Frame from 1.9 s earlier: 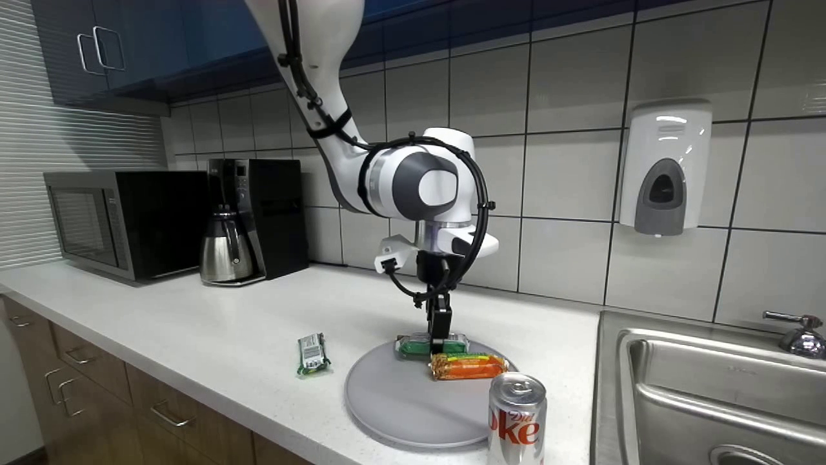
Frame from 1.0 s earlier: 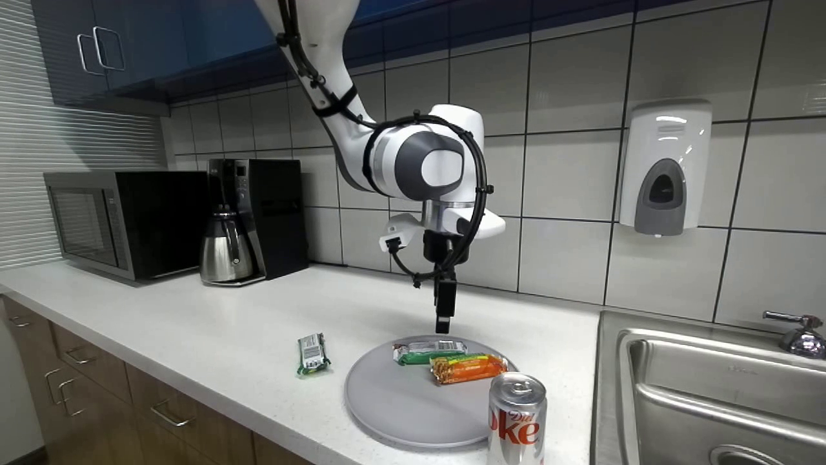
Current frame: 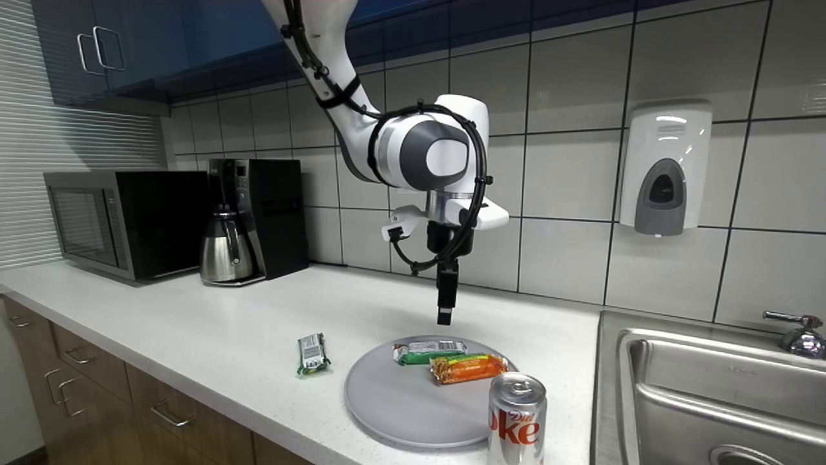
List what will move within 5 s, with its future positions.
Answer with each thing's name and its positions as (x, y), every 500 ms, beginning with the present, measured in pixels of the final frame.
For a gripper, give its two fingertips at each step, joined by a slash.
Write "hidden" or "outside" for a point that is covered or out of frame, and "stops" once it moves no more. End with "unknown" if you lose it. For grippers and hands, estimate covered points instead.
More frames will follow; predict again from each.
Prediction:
gripper: (445, 324)/(443, 300) (444, 323)/(440, 299) (416, 308)/(413, 286) (374, 310)/(371, 289) (341, 320)/(342, 298) (326, 326)/(335, 303) (317, 328)/(333, 305) (313, 339)/(336, 317) stops

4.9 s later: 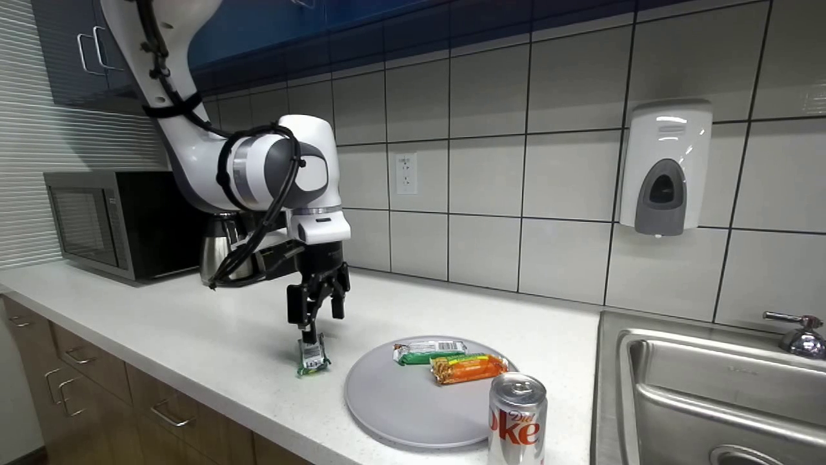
green snack bar: (312, 354) (312, 354) (312, 354) (312, 354) (312, 354) (313, 354) (314, 354) (314, 342) (321, 335) (339, 346) (357, 358)
gripper: (312, 341)/(336, 318) (297, 340)/(327, 319) (293, 348)/(329, 327) (290, 359)/(330, 338) (290, 361)/(331, 340) (297, 362)/(325, 348) (302, 361)/(319, 352) (303, 350)/(320, 341) (311, 342)/(329, 333) (326, 351)/(344, 342) (350, 368)/(370, 359)

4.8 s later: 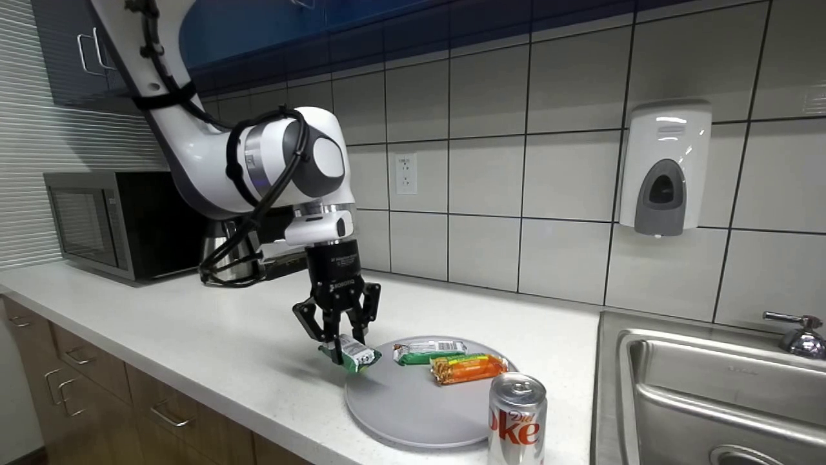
green snack bar: (350, 353) (367, 365) (384, 377) (397, 386) (400, 391) stops
gripper: (339, 361)/(358, 351) (363, 376)/(384, 366) (373, 387)/(395, 377) (383, 396)/(404, 386) (381, 396)/(415, 381) (372, 377)/(418, 355) (358, 350)/(392, 327) (338, 345)/(358, 321) (330, 348)/(333, 322) (323, 343)/(309, 318) (318, 349)/(293, 326)

